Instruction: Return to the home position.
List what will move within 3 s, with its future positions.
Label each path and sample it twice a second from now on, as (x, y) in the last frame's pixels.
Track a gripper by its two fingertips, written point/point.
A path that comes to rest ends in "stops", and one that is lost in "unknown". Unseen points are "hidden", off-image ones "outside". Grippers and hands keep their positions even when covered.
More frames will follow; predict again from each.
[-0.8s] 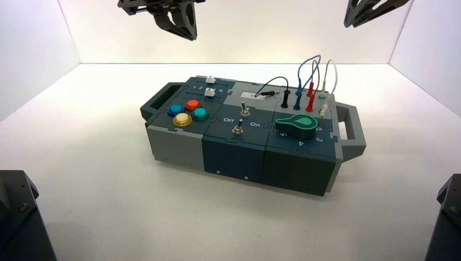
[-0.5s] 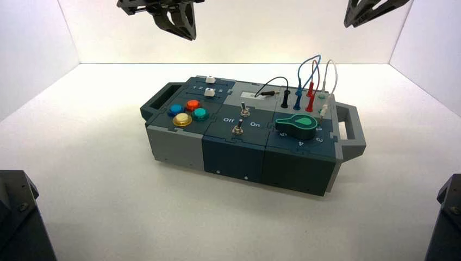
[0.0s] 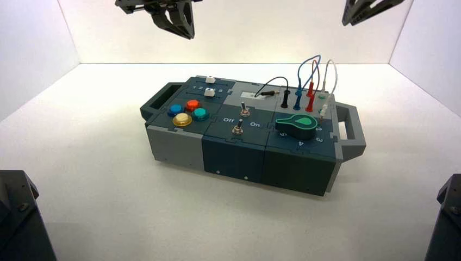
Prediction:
robot's left gripper: (184, 33)/(189, 32) outside outside outside outside outside outside
robot's right gripper: (342, 15)/(363, 18) outside outside outside outside outside outside

